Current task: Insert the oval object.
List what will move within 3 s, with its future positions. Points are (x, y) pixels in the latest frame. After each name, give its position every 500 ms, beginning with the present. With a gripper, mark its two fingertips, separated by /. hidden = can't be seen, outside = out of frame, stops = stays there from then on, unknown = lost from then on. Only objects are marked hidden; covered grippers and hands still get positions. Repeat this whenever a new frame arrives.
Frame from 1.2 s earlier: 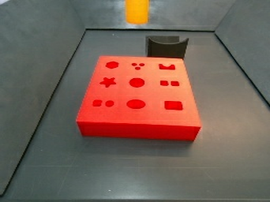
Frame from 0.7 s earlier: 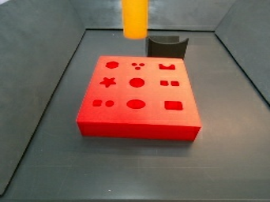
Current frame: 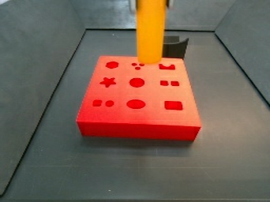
orange oval peg: (151, 27) (153, 48) (146, 71) (137, 84) (135, 86) (140, 92) (143, 95)
gripper: (165, 8)/(135, 11) (166, 36)/(141, 36) (156, 62)/(134, 63) (147, 75)/(125, 75) (144, 77)/(123, 77) (153, 82)/(133, 82) (152, 89)/(132, 88)

